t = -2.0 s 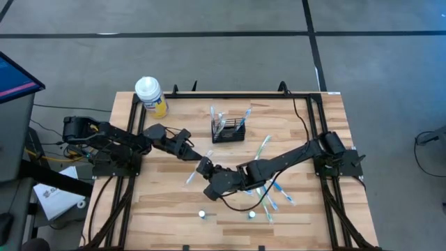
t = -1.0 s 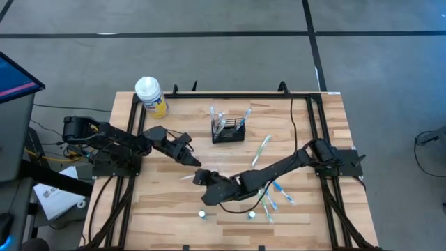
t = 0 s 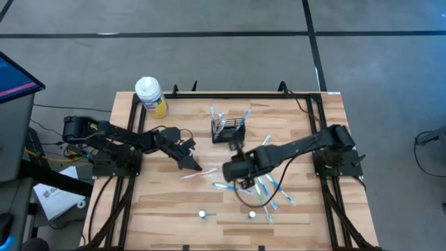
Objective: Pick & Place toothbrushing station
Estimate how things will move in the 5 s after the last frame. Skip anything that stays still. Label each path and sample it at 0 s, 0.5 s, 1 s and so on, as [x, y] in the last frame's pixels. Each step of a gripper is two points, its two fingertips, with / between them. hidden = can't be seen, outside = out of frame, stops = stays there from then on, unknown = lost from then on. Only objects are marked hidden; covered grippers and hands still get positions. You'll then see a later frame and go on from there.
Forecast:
pink and white toothbrush: [199, 174] [199, 174] [199, 174] [199, 174] [200, 172] [200, 171] [201, 167] [206, 153] [208, 142] [206, 126] [209, 122]
robot's left gripper: [202, 171]/[202, 171] [199, 170]/[199, 170] [198, 170]/[199, 172] [204, 169]/[206, 174] [205, 168]/[206, 173] [205, 170]/[205, 170] [209, 166]/[209, 166] [213, 151]/[213, 151] [213, 137]/[213, 137] [209, 122]/[209, 122] [211, 118]/[212, 118]
robot's right gripper: [233, 162]/[233, 162] [258, 150]/[258, 150] [264, 149]/[264, 149] [262, 149]/[262, 149] stops

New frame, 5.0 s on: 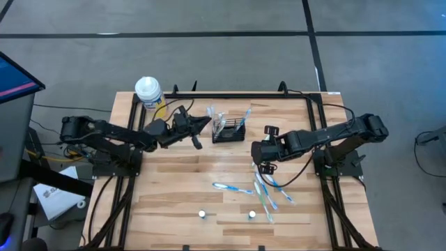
pink and white toothbrush: [209, 122] [211, 120] [213, 118] [217, 121] [217, 125] [218, 126] stops
robot's left gripper: [211, 118]/[212, 118] [212, 113]/[212, 113] [214, 114]/[214, 114] [217, 118]/[218, 119] [219, 122]/[219, 122] [219, 124]/[219, 124] [219, 125]/[220, 125] [214, 124]/[216, 128] [206, 125]/[208, 130] [212, 141]/[214, 145] [223, 159]/[223, 164]

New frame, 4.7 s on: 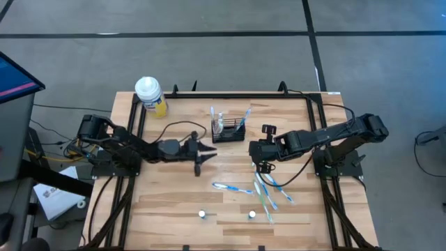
blue and white toothbrush: [233, 188] [233, 188] [233, 188] [233, 188] [233, 188] [233, 188] [233, 188] [234, 188] [235, 190] [231, 179] [219, 162]
robot's left gripper: [217, 150]/[217, 154] [227, 164]/[227, 169] [231, 168]/[231, 173] [239, 179]/[238, 184] [244, 190]/[243, 194] [241, 188]/[240, 193] [235, 186]/[234, 192] [233, 188]/[233, 190] [235, 190]/[235, 190] [231, 178]/[231, 178] [218, 161]/[218, 161]
robot's right gripper: [255, 147]/[255, 147] [255, 147]/[255, 147] [255, 147]/[255, 147] [255, 147]/[255, 147] [254, 147]/[254, 147] [254, 148]/[254, 148] [254, 148]/[254, 148] [254, 148]/[254, 148] [254, 148]/[254, 148] [254, 148]/[254, 148] [246, 148]/[246, 148]

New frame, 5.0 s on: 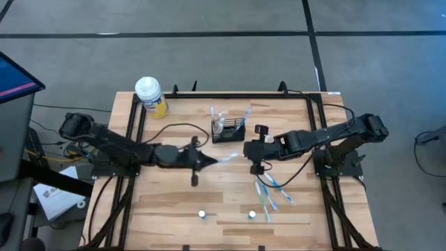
blue and white toothbrush: [219, 162] [213, 152] [210, 148] [210, 148] [210, 148] [210, 148] [210, 148] [212, 147] [215, 145] [216, 142] [223, 137]
robot's left gripper: [218, 161]/[218, 161] [211, 151]/[211, 151] [210, 148]/[210, 148] [210, 148]/[210, 148] [210, 148]/[210, 148] [209, 148]/[209, 148] [209, 148]/[209, 148] [210, 147]/[210, 147] [215, 145]/[215, 145] [215, 142]/[215, 142] [213, 137]/[215, 142]
robot's right gripper: [246, 148]/[246, 148] [227, 148]/[227, 148] [220, 150]/[220, 150] [218, 149]/[218, 149] [220, 146]/[220, 146] [220, 150]/[220, 148] [219, 148]/[218, 139] [218, 146]/[218, 139] [218, 146]/[218, 141] [218, 141]/[218, 141] [221, 138]/[221, 138]

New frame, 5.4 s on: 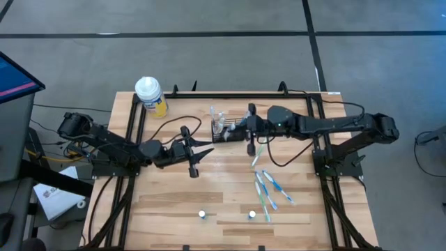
blue and white toothbrush: [229, 132] [233, 126] [237, 123] [240, 123] [243, 123] [242, 124] [239, 127] stops
robot's right gripper: [228, 131]/[228, 131] [232, 122]/[232, 122] [235, 121]/[235, 120] [239, 118]/[239, 118] [243, 119]/[243, 119] [243, 121]/[243, 121] [240, 126]/[240, 125] [239, 126]/[240, 123] [240, 125]/[241, 120] stops

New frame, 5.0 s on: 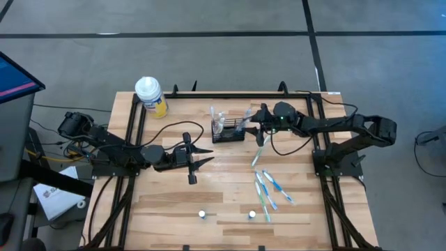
green and white toothbrush: [261, 151] [261, 151] [261, 151] [261, 151] [261, 151] [260, 151] [259, 151] [258, 150] [258, 147] [259, 143] [259, 141]
robot's right gripper: [242, 128]/[243, 121] [245, 124]/[247, 116] [256, 131]/[258, 123] [263, 140]/[264, 135] [264, 147]/[267, 144] [264, 145]/[268, 143] [262, 149]/[266, 148] [258, 146]/[261, 144] [259, 140]/[263, 140] [261, 136]/[262, 136] [259, 132]/[259, 132]

